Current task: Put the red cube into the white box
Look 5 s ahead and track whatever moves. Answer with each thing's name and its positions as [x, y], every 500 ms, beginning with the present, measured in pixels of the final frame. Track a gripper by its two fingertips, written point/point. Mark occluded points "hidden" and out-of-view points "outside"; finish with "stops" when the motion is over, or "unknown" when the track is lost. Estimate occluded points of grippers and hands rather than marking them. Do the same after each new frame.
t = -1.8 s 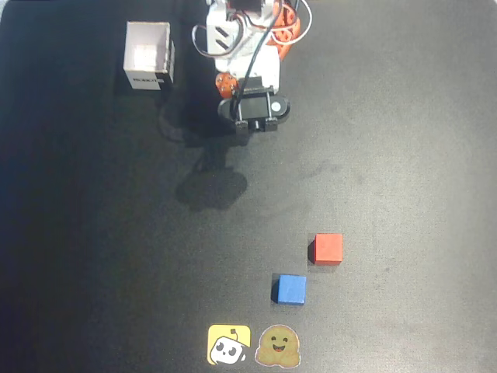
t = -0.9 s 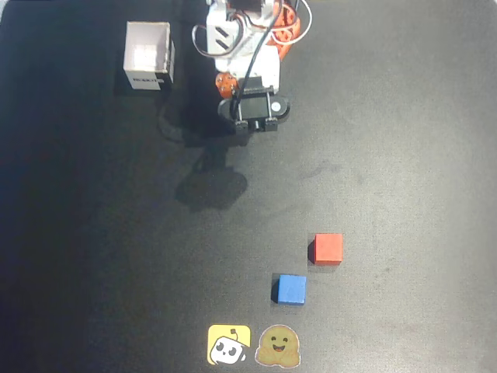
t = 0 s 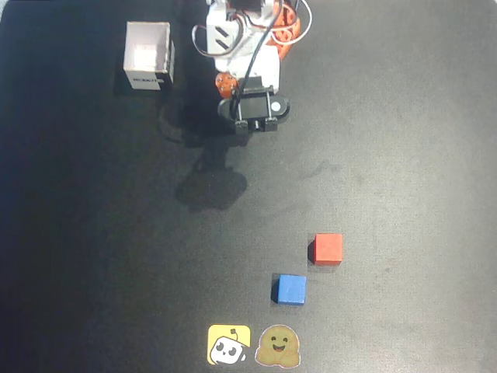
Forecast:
gripper: [250, 130]/[250, 130] [248, 137]/[248, 137] [244, 148]/[244, 148] [268, 193]/[268, 193] [327, 234]/[326, 234] [343, 246]/[340, 246] [335, 248]/[327, 249] [339, 251]/[319, 254] [350, 251]/[327, 255] [353, 254]/[322, 261] [360, 259]/[328, 266]

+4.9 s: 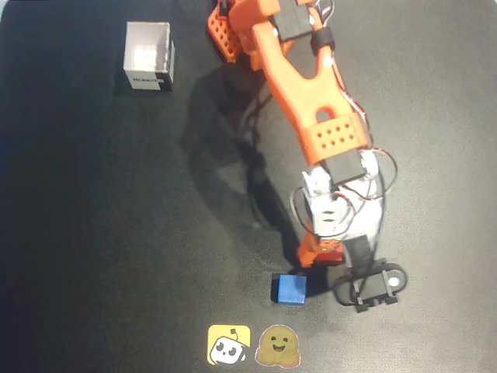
red cube: [328, 249] [328, 249] [328, 248] [327, 247] [315, 240] [258, 214] [201, 188] hidden hidden hidden hidden
gripper: [355, 258]/[323, 265] [358, 260]/[328, 267] [352, 250]/[324, 256] [351, 249]/[335, 252] [346, 241]/[330, 244] [305, 236]/[288, 239] [224, 210]/[207, 212] [164, 168]/[146, 166] [138, 135]/[120, 130] [129, 88]/[111, 81] [131, 51]/[116, 41]

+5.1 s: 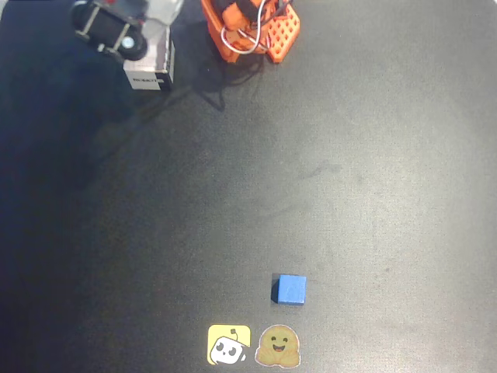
red cube: hidden [139, 8] [139, 25] [143, 33] [146, 37] [151, 40] hidden hidden hidden [154, 61] [154, 61]
gripper: [133, 46]/[118, 36] [140, 28]/[127, 15] [142, 38]/[130, 26] [146, 48]/[135, 36] [148, 55]/[137, 43] [148, 58]/[137, 45] [145, 61]/[131, 46] [133, 58]/[133, 57] [105, 85]/[105, 85] [197, 165]/[197, 165] [250, 153]/[250, 153]

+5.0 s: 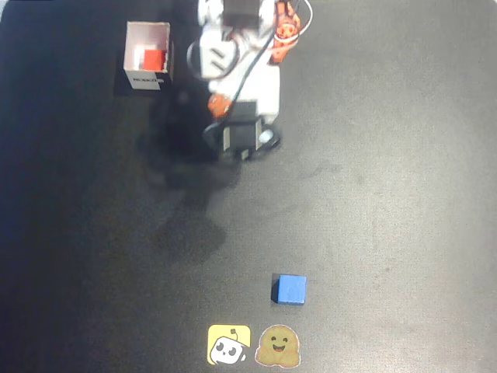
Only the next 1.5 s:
gripper: [250, 153]/[250, 153] [254, 127]/[254, 127] [251, 130]/[251, 130] [251, 130]/[250, 130]

